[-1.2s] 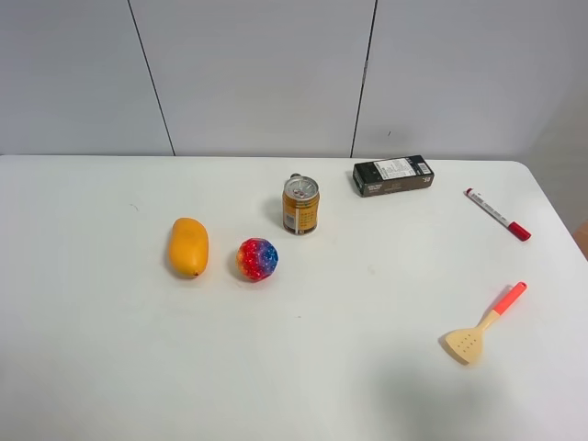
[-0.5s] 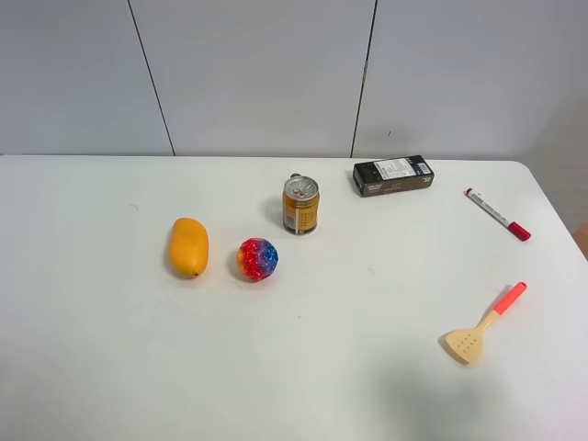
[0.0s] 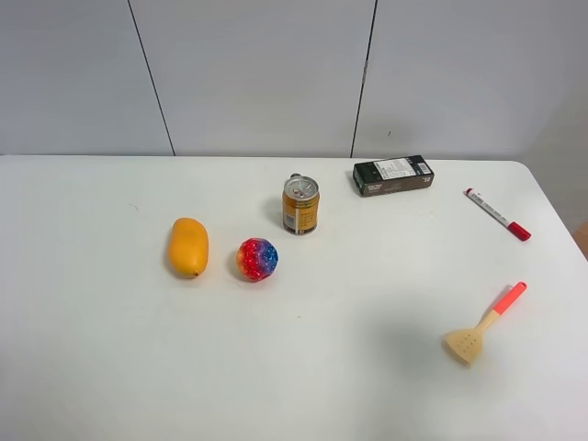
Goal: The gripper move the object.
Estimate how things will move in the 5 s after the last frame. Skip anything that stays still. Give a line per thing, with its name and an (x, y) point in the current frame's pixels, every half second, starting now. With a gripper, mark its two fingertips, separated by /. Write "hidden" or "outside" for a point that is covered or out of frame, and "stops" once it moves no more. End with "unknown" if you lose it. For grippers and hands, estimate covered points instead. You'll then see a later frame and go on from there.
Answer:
white marker with red cap: (498, 214) (498, 214) (498, 214) (498, 214) (498, 214) (498, 214) (496, 213) (471, 197) (444, 183) (404, 188) (363, 193)
black robot gripper: outside (539, 183)/(562, 184) (515, 189)/(538, 184) (504, 227)/(543, 219) (503, 216)/(555, 208) (491, 217)/(536, 210) (476, 219)/(512, 214) (459, 204)/(482, 199) (441, 190)/(451, 186) (399, 191)/(410, 186) (356, 192)/(370, 186)

